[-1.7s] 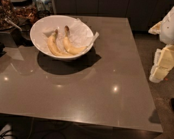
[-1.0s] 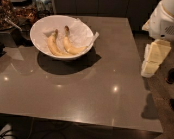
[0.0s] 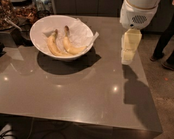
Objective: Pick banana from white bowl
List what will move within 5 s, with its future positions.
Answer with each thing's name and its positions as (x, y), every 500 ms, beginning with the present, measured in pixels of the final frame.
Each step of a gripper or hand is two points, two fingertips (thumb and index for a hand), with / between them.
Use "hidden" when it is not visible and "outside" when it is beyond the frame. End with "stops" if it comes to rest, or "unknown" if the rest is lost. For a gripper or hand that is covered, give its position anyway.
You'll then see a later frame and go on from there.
robot gripper: (126, 63)/(125, 57) (111, 51)/(111, 47) (104, 45)/(105, 40) (95, 43)/(96, 39) (89, 42)/(90, 38) (84, 41)/(86, 37) (75, 42)/(78, 38) (67, 44)/(71, 39) (66, 45)/(70, 40) (65, 47)/(70, 41) (67, 48)/(72, 42)

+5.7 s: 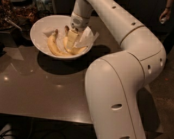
yellow banana: (71, 46) (71, 46) (71, 46) (71, 46) (71, 45) (70, 45) (70, 43) (72, 40) (74, 38) (75, 37) (76, 37)
robot gripper: (69, 49)/(76, 42) (69, 50)/(76, 43) (68, 51)/(76, 45) (67, 53)/(74, 46) (68, 52)/(74, 47) (68, 52)/(72, 47) (69, 50)/(73, 45) (71, 47)/(74, 42) (73, 45)/(76, 40) (73, 44)/(77, 39) (74, 44)/(77, 39)
human hand: (160, 21)/(165, 22) (169, 22)/(171, 24) (168, 21)/(172, 23) (164, 19)/(170, 20) outside outside outside outside outside outside outside

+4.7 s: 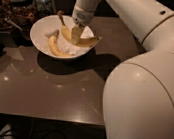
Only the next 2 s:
yellow banana: (75, 36) (78, 38) (84, 42) (89, 46) (94, 52)
robot gripper: (74, 44)/(77, 39) (76, 45)/(79, 41) (81, 49)/(84, 44) (86, 53)/(89, 48) (90, 59)/(94, 54)

